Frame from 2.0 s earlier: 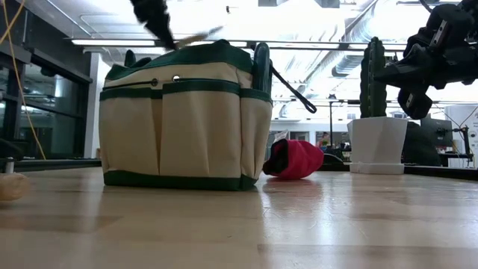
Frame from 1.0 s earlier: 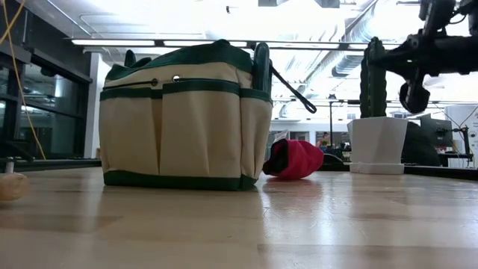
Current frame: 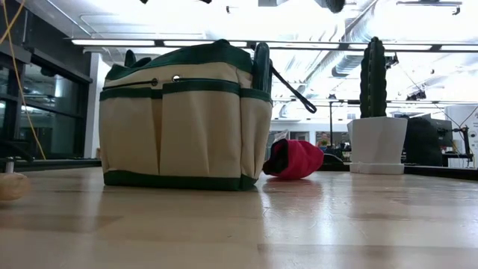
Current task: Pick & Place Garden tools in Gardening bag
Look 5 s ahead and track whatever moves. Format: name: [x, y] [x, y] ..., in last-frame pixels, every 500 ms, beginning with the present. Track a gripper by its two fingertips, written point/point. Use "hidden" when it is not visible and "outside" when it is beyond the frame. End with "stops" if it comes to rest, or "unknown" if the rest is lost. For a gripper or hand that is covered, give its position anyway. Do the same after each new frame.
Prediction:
wooden-handled garden trowel: hidden hidden hidden hidden hidden [243, 2] [242, 7] [248, 13] [261, 10] [269, 12] [270, 13]
robot's left gripper: outside/[210, 0] outside/[209, 0] outside outside outside outside outside outside outside outside outside
robot's right gripper: outside outside outside outside outside outside outside/[215, 1] [232, 8]/[235, 12] [243, 1]/[247, 3] [256, 7]/[260, 7] [256, 8]/[260, 7]

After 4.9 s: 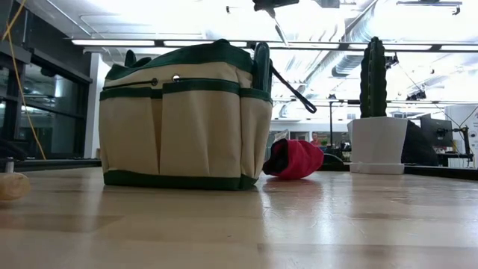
wooden-handled garden trowel: [270, 13] [270, 14] [267, 14] [267, 15] [268, 16] [268, 16] [268, 16] [263, 13] [255, 11] [234, 14] [183, 8]
robot's right gripper: [256, 8]/[260, 7] [255, 10]/[258, 9] [252, 9]/[256, 8] [251, 10]/[255, 9] [252, 13]/[256, 13] [252, 13]/[256, 13] [252, 13]/[256, 13] [248, 9]/[257, 9] outside outside outside

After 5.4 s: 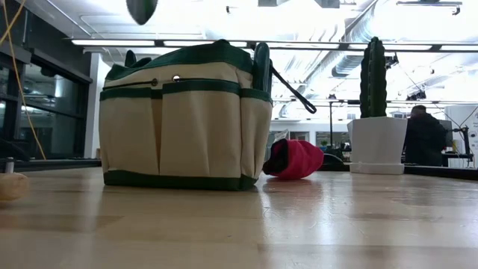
wooden-handled garden trowel: [142, 3] [123, 2] [124, 2] [124, 2] [123, 2] [123, 2] [115, 3] [108, 8] [108, 14] [109, 21] [111, 27]

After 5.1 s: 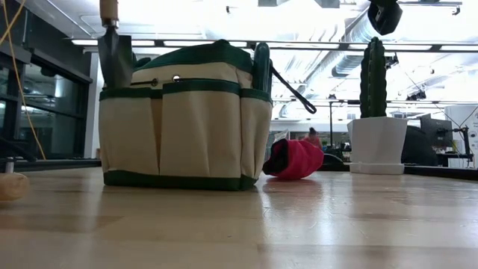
wooden-handled garden trowel: [111, 28] [117, 51] [125, 69] [135, 82] [140, 89] stops
robot's left gripper: outside outside [138, 3]/outside [151, 28]/[141, 23] [156, 40]/[146, 36] [151, 50]/[140, 47] [158, 45]/[135, 39] [161, 35]/[132, 27] [149, 18]/[126, 4] [136, 15]/[122, 2] [117, 21]/[105, 7]

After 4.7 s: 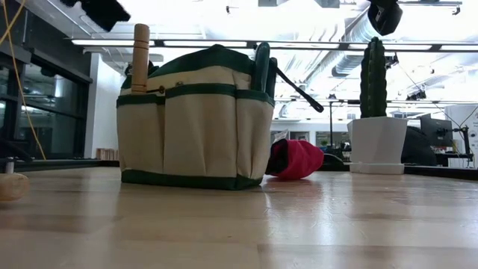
robot's left gripper: [128, 17]/[115, 3] [110, 21]/[97, 7] [102, 22]/[89, 8] stops
robot's right gripper: outside outside outside outside outside outside outside [426, 10]/[438, 34] outside outside outside

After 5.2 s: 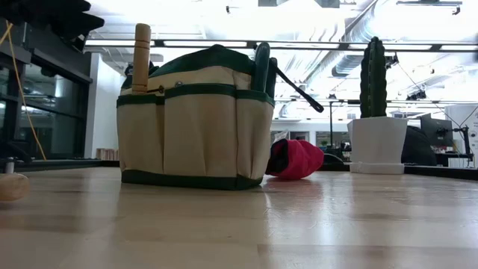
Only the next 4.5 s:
metal-bladed hand shovel: hidden hidden hidden hidden hidden hidden [472, 192] [470, 132] [469, 72] [468, 24]

